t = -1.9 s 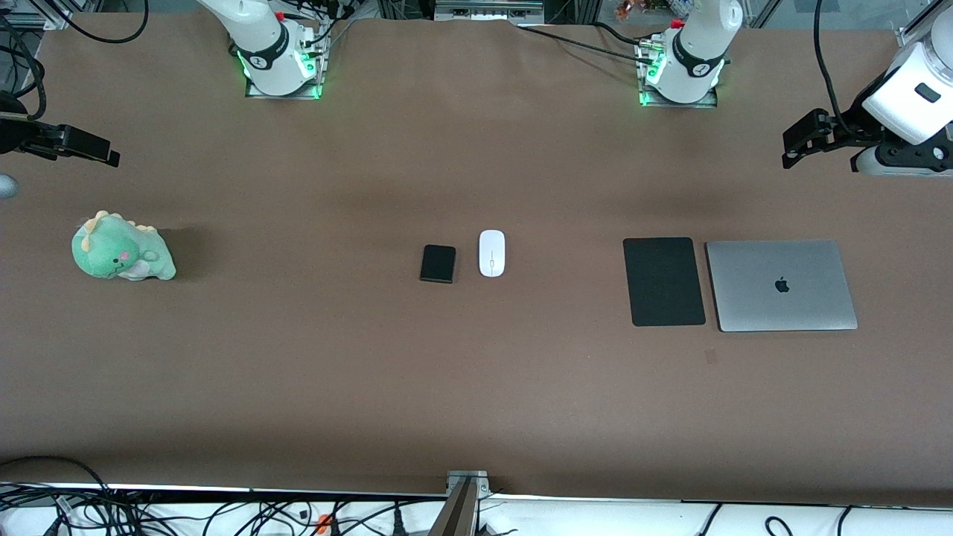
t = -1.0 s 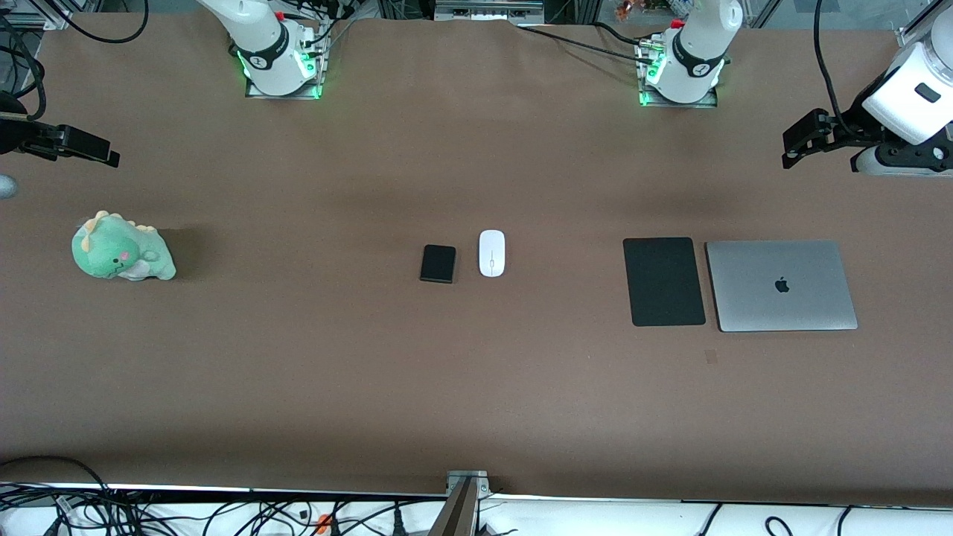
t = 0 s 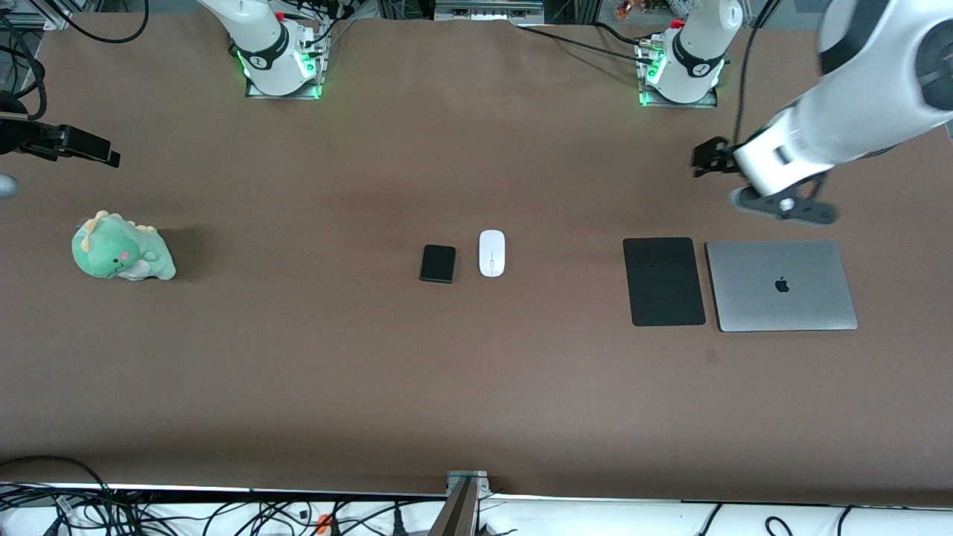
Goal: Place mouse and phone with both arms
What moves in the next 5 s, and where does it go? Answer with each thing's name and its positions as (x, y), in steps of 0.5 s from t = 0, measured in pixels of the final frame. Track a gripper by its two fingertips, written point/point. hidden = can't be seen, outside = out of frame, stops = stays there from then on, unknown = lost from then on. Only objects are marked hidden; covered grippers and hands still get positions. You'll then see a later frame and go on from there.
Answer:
white computer mouse: (491, 253) (491, 253) (491, 253) (491, 253) (491, 253) (493, 260) (577, 268) (654, 274) (661, 279) (668, 284) (675, 289)
robot's left gripper: (700, 171)/(754, 182) (580, 216)/(628, 222) (501, 243)/(543, 245) (472, 250)/(510, 252) (473, 253)/(509, 255) (480, 262)/(504, 262) (555, 269)/(581, 269) (643, 282)/(670, 283) (663, 290)/(688, 291) (657, 289)/(696, 291) (668, 287)/(714, 288)
robot's right gripper: (59, 155)/(116, 161) (90, 162)/(144, 165) (168, 216)/(214, 216) (229, 237)/(272, 246) (292, 248)/(334, 263) (314, 259)/(354, 275) (318, 261)/(357, 277) (374, 265)/(412, 278) (409, 260)/(448, 266) (416, 266)/(455, 268) (420, 269)/(459, 270)

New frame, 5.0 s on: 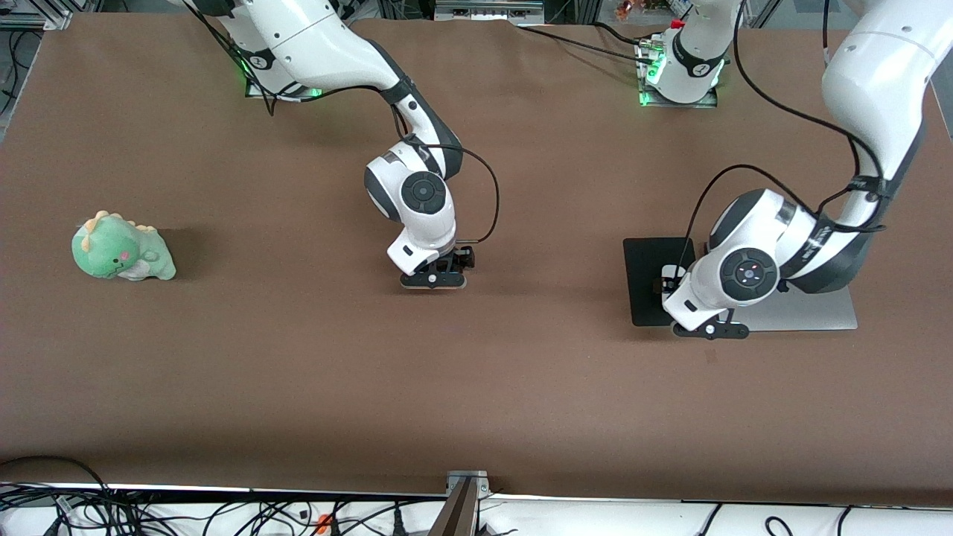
small black phone: (438, 264) (438, 264) (438, 264) (419, 271) (382, 283) (299, 295) (251, 281) (228, 271) stops
robot's left gripper: (666, 287)/(711, 288) (683, 275)/(733, 273) (720, 253)/(776, 257) (815, 206)/(884, 208) (823, 214)/(887, 213) (794, 178)/(857, 179) stops
robot's right gripper: (420, 269)/(459, 270) (421, 273)/(459, 272) (417, 274)/(455, 272) (417, 274)/(450, 272) (357, 295)/(391, 288) (273, 313)/(307, 303) (238, 293)/(270, 285) (200, 281)/(233, 276) (204, 279)/(235, 276) (201, 278)/(238, 274) (179, 272)/(218, 268)

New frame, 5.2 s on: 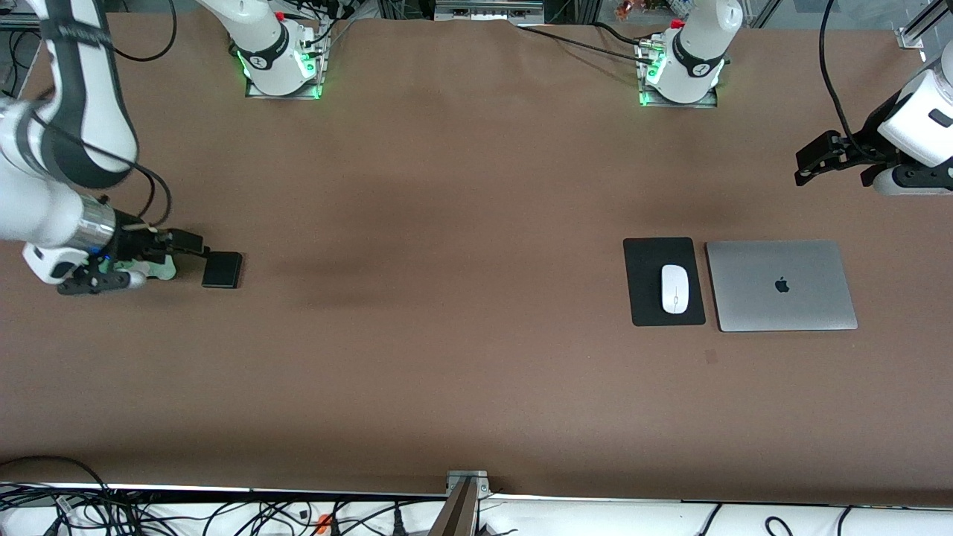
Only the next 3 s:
robot's right gripper: (166, 260)/(206, 254) (97, 195)/(148, 194) (50, 168)/(108, 168) (25, 165)/(88, 165) (30, 166)/(93, 166) stops

